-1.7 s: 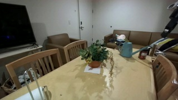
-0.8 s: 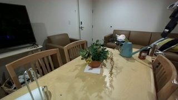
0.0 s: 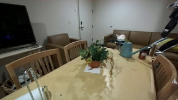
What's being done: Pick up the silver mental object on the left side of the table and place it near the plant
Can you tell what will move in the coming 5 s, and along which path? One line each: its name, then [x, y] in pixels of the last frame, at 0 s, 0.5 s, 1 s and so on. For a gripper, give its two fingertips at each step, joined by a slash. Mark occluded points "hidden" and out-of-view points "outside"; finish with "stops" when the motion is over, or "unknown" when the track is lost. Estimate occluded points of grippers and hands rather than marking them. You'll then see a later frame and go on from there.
gripper: [163, 37]/[162, 36] [159, 36]/[160, 36] [150, 35]/[156, 38] [140, 34]/[149, 40] [136, 35]/[148, 42] [135, 37]/[148, 44] [124, 40]/[142, 48] [109, 38]/[127, 46] [100, 44]/[117, 52] [99, 44]/[116, 51] [97, 49]/[115, 56]

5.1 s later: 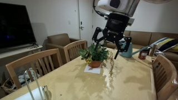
gripper: [96, 50]/[114, 58] [84, 60]/[104, 66] [69, 65]/[91, 71] [61, 71]/[84, 75] [61, 70]/[83, 75] [51, 84]/[77, 86] [41, 89]/[70, 90] [38, 90]/[68, 90] [37, 95]/[66, 92] [39, 91]/[66, 89] [38, 91]/[64, 89]

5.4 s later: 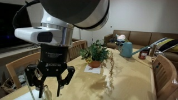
silver wire paper towel holder: [38, 94] [37, 95] [35, 96] [32, 93] [39, 91] [51, 87] [61, 78] [74, 75] [87, 75] [90, 75] [94, 74]
gripper: [41, 95]/[58, 93] [48, 95]/[51, 95] [48, 96]/[50, 95] [46, 88]/[48, 88] [54, 82]/[57, 82] [62, 79]/[63, 79] [70, 68]/[72, 68] [85, 60]/[86, 60] [97, 65]/[98, 65] [97, 65]/[98, 65] [101, 65]/[103, 65]

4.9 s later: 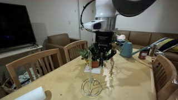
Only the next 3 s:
silver wire paper towel holder: [92, 75] [96, 73] [98, 70] [99, 70] stops
gripper: [100, 65]/[101, 65] [104, 64]/[105, 64] [105, 61]/[106, 62] [104, 61]/[107, 62] [101, 59]/[112, 63] [100, 56]/[115, 61] [106, 50]/[123, 55]

